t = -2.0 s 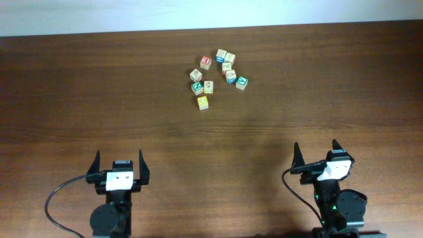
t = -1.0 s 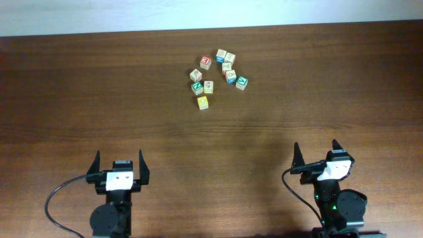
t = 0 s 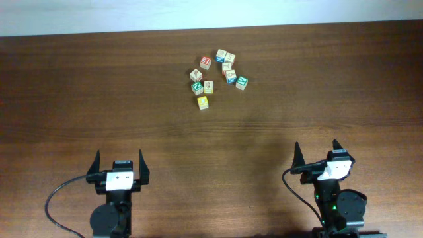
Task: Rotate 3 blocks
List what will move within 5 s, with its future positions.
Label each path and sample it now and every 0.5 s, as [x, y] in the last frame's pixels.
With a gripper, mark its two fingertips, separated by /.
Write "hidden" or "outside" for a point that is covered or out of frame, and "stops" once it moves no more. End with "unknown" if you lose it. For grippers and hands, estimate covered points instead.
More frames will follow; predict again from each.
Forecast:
green V letter block: [242, 83] [242, 83] [242, 83] [242, 83] [242, 83] [242, 84] [241, 84] [243, 89] [245, 95] [247, 102] [248, 125]
robot's left gripper: [100, 152]/[138, 151] [114, 146]/[151, 151] [115, 121]/[152, 129] [137, 95]/[168, 103] [154, 92]/[182, 96] [130, 88]/[164, 82] [135, 97]/[165, 90] stops
robot's right gripper: [297, 146]/[331, 142] [294, 146]/[328, 140] [298, 134]/[334, 123] [286, 110]/[317, 105] [267, 84]/[291, 84] [236, 63]/[258, 69] [236, 74]/[250, 79] [238, 83]/[249, 85] [241, 80]/[248, 80] [243, 91]/[248, 91] [244, 127]/[252, 127]

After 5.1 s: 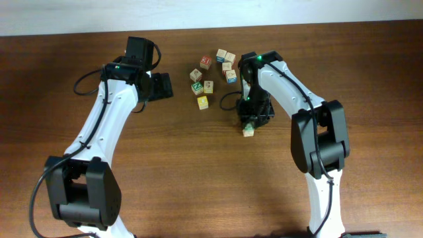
cream block with yellow side: [208, 87] [208, 87] [208, 87] [210, 88] [215, 89] [218, 94] [225, 109] [230, 130] [232, 135] stops
robot's left gripper: [134, 97]/[166, 90] [135, 96]/[166, 90] [135, 93]/[166, 86] [117, 98]/[147, 88] stops
robot's right gripper: [242, 128]/[254, 127] [228, 94]/[245, 93] [199, 83]/[216, 81] [202, 80]/[217, 79] [208, 89]/[223, 89] [211, 86]/[217, 86] [222, 104]/[229, 104] [226, 130]/[234, 129] [214, 115]/[233, 112] [224, 65]/[242, 62] [222, 74]/[232, 72]

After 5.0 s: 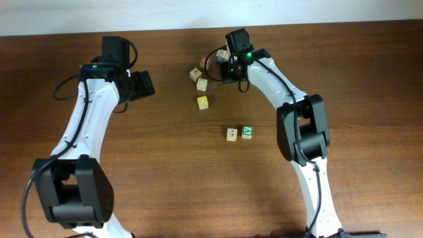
cream block with blue side: hidden [235, 89] [222, 115] [217, 127] [215, 132] stops
robot's left gripper: [117, 99]/[147, 89] [117, 99]/[147, 89] [117, 100]/[148, 90] [117, 100]/[148, 90] [116, 102]/[147, 92] [120, 100]/[153, 94] [171, 112]/[177, 110] [194, 127]/[194, 127] [202, 126]/[202, 126] [208, 134]/[208, 134] [209, 133]/[209, 133]
robot's right gripper: [222, 74]/[232, 72] [230, 87]/[236, 86] [216, 116]/[223, 115] [210, 132]/[218, 131] [204, 125]/[220, 123] [268, 78]/[288, 77] [267, 117]/[271, 117] [261, 131]/[261, 131] [254, 132]/[255, 132] [252, 132]/[252, 132] [245, 133]/[246, 133]

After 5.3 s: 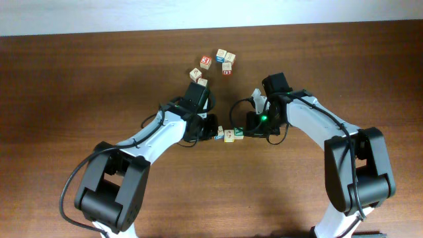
robot's left gripper: [213, 133]/[213, 133] [214, 134]/[214, 134] [204, 129]/[204, 129] [199, 125]/[199, 125] stops
robot's right gripper: [244, 133]/[245, 133] [244, 132]/[244, 133] [242, 141]/[242, 141] [235, 147]/[235, 147] [232, 144]/[233, 144] [230, 140]/[230, 140] [229, 138]/[229, 138] [246, 129]/[246, 129] [250, 137]/[250, 137] [244, 142]/[245, 142] [241, 140]/[241, 140]

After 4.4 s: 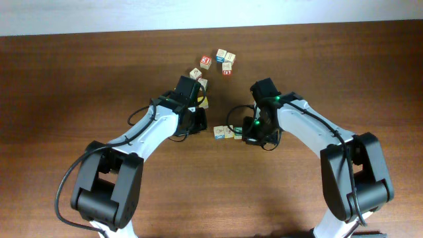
robot's left gripper: [198, 126]/[198, 126] [198, 126]/[198, 126] [198, 126]/[198, 126] [199, 127]/[199, 127] [209, 130]/[209, 130] [212, 130]/[212, 130] [214, 127]/[214, 127] [214, 127]/[214, 127] [209, 127]/[209, 127] stops
robot's right gripper: [246, 142]/[246, 142] [241, 140]/[241, 141] [240, 137]/[240, 137] [248, 140]/[248, 140] [249, 128]/[249, 128] [246, 129]/[246, 129] stops

